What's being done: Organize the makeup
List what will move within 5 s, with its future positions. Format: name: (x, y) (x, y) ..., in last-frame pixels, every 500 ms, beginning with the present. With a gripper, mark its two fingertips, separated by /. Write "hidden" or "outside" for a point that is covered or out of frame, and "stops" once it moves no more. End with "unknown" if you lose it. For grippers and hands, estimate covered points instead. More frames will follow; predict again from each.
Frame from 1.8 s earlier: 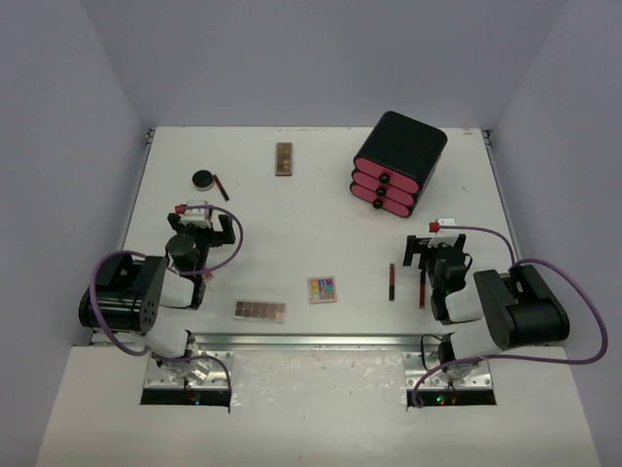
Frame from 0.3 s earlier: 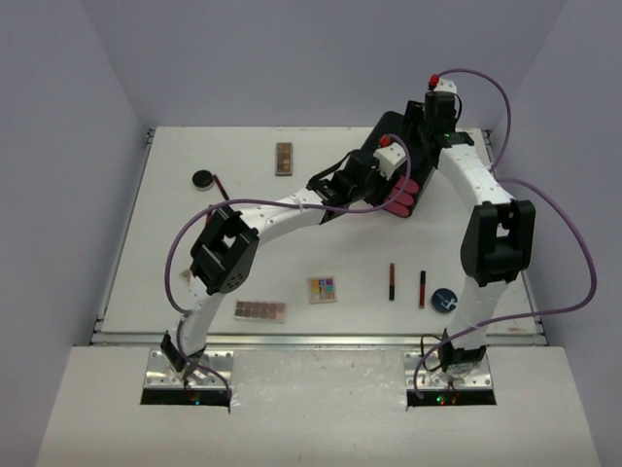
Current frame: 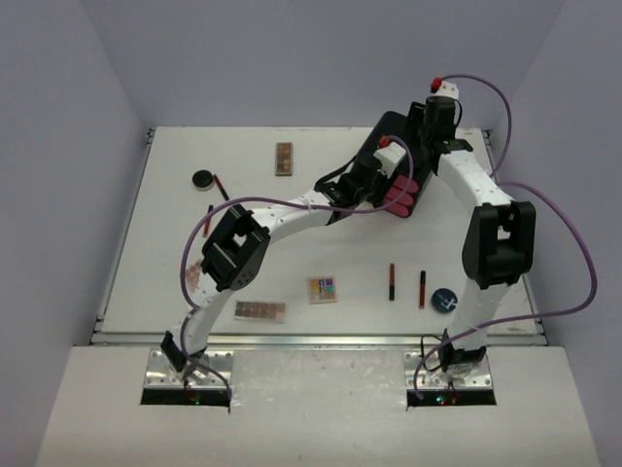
robot's left gripper: (376, 177)/(385, 185) (383, 172)/(390, 178) (383, 172)/(390, 177) (382, 173)/(389, 178) (380, 175)/(386, 180) (357, 196)/(363, 202) (340, 202)/(357, 218) (326, 186)/(350, 206) (217, 162)/(245, 172) (202, 205)/(220, 209) (202, 219)/(215, 222)
robot's right gripper: (407, 130)/(426, 135) (409, 133)/(427, 137) (409, 133)/(427, 138) (410, 133)/(428, 138) (411, 134)/(429, 138) (410, 135)/(429, 140) (406, 136)/(428, 141) (399, 147)/(422, 150) (397, 145)/(422, 147) (397, 165)/(422, 167) (397, 165)/(422, 167)

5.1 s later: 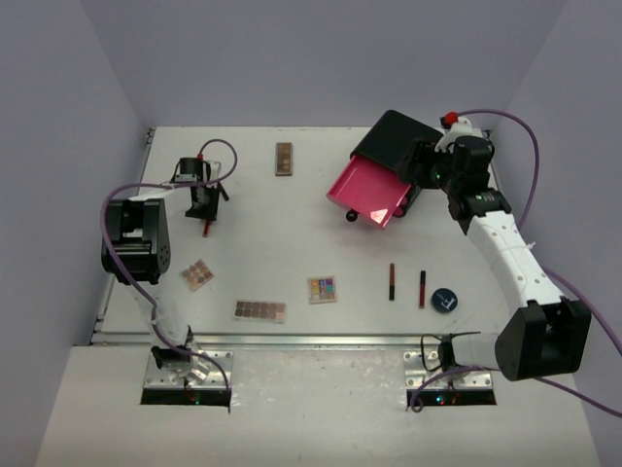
red lip gloss with black cap: (208, 221) (208, 226) (330, 156) (360, 179) (361, 190) stops
dark red lip gloss with black cap: (221, 187) (221, 187) hidden (221, 187) (221, 187) (221, 187) (221, 187) (221, 187) (221, 187) (232, 181) (248, 175)
robot's left gripper: (206, 218)/(213, 220) (212, 218)/(213, 219) (334, 144)/(336, 145) (370, 178)/(371, 178) (363, 175)/(371, 182) (332, 143)/(348, 151) (228, 161)/(245, 160) (213, 176)/(228, 173) (217, 192)/(229, 190) (227, 186)/(228, 186) (249, 170)/(251, 170)
robot's right gripper: (397, 165)/(422, 167) (398, 166)/(424, 167) (395, 166)/(421, 168) (407, 166)/(436, 169) (407, 168)/(436, 170) (404, 170)/(432, 172) (402, 172)/(430, 174) (402, 177)/(430, 179) (405, 177)/(433, 179) (407, 178)/(437, 179) (413, 212)/(445, 216)

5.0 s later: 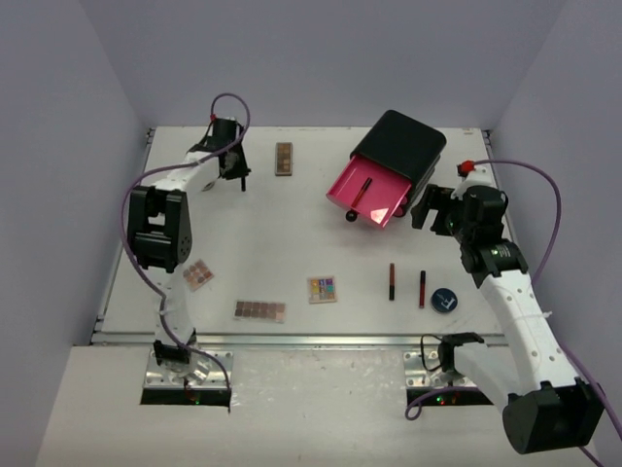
dark red lip gloss with black cap: (242, 175) (335, 173) (347, 184) stops
brown-red lip gloss with black cap: (392, 281) (392, 281) (392, 281) (392, 281) (392, 281) (392, 281) (400, 283) (399, 275) (387, 224) (376, 180) (378, 202)
robot's left gripper: (246, 176)/(247, 176) (347, 165)/(348, 166) (353, 183)/(354, 184) (357, 175)/(358, 176) (346, 176)/(361, 186) (336, 153)/(355, 165) (238, 151)/(260, 156) (231, 159)/(253, 165) (240, 171)/(261, 178) stops
robot's right gripper: (413, 209)/(445, 213) (409, 242)/(440, 247) (408, 252)/(439, 258) (406, 258)/(434, 264) (399, 273)/(419, 278) (389, 279)/(408, 282) (398, 285)/(402, 285) (401, 276)/(401, 276) (375, 207)/(375, 207) (376, 183)/(376, 183) (370, 188)/(386, 192)

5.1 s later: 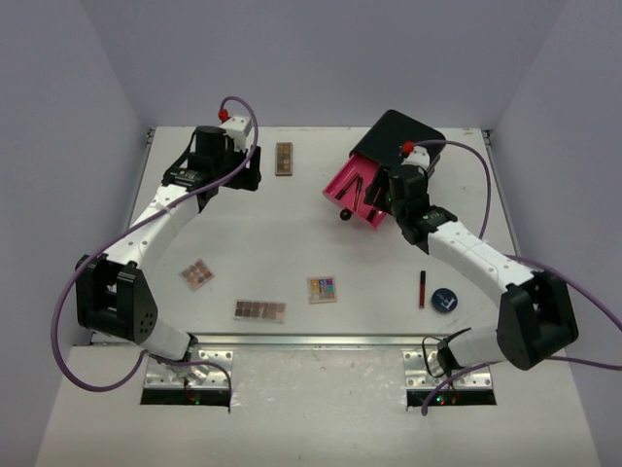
red lip gloss with black cap: (422, 289) (422, 289) (422, 289) (422, 289) (420, 276) (417, 257) (387, 193) (377, 187) (369, 195) (366, 202) (365, 203)
robot's left gripper: (238, 172)/(259, 179) (238, 172)/(260, 179) (234, 181)/(256, 188) (232, 182)/(253, 190) (232, 182)/(254, 190) (233, 182)/(255, 190) (238, 182)/(260, 189) (241, 186)/(262, 193) (248, 189)/(266, 195) (303, 206)/(314, 217) (325, 222)/(337, 236)
robot's right gripper: (369, 189)/(387, 194) (401, 205)/(425, 210) (410, 263)/(433, 269) (405, 273)/(425, 280) (413, 284)/(420, 286) (418, 267)/(418, 267) (390, 182)/(390, 182) (378, 182)/(378, 183) (364, 183)/(379, 189) (382, 146)/(399, 152) (406, 113)/(423, 119)

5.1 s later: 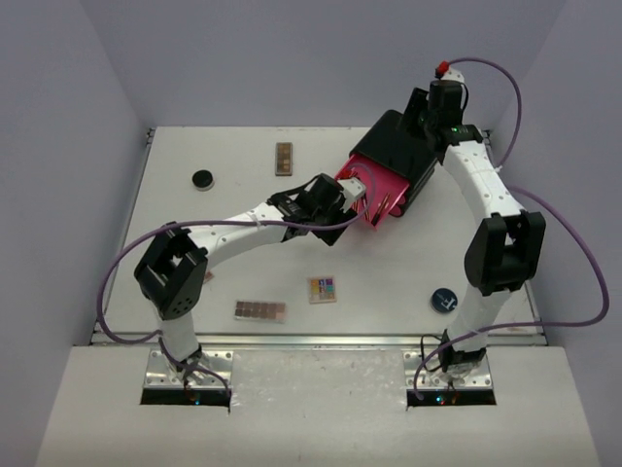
black organizer with pink drawers: (387, 168) (387, 168) (388, 167) (389, 165) (394, 161) stops
robot's left gripper: (326, 222)/(338, 236) (337, 216)/(347, 227) (342, 214)/(347, 219) (342, 211)/(347, 217) (357, 187)/(362, 192) (369, 178)/(375, 183) (375, 171)/(381, 176) (368, 167)/(386, 181) (362, 194)/(374, 204) (366, 186)/(381, 197) (368, 181)/(382, 189)
robot's right gripper: (404, 119)/(421, 125) (402, 129)/(419, 134) (400, 135)/(417, 139) (401, 136)/(417, 140) (399, 134)/(415, 138) stops

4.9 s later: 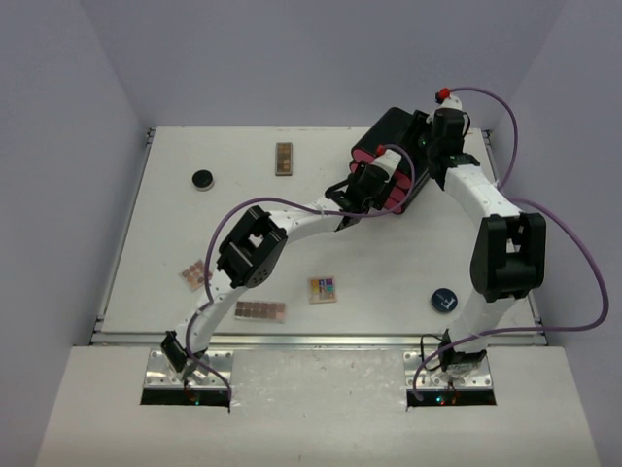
black organizer with pink drawers: (398, 160) (398, 160) (398, 160) (389, 167) stops
small round jar with black lid: (202, 180) (202, 180) (202, 180) (202, 180) (202, 180) (202, 180) (202, 180) (202, 180) (202, 180) (210, 185) (253, 167)
robot's left gripper: (367, 183)/(380, 191) (373, 182)/(381, 186) (370, 186)/(377, 190) (345, 211)/(351, 216) (336, 212)/(355, 226) (323, 186)/(351, 207) (181, 140)/(216, 141) (184, 172)/(214, 175) (194, 180)/(215, 181) (205, 185)/(222, 186) (326, 170)/(340, 182)
robot's right gripper: (399, 137)/(413, 142) (399, 138)/(413, 142) (400, 139)/(414, 143) (401, 139)/(415, 143) (399, 142)/(415, 146) (401, 153)/(419, 157) (396, 160)/(427, 164) (397, 177)/(429, 180) (398, 178)/(430, 181) (401, 177)/(434, 180) (401, 186)/(433, 189)

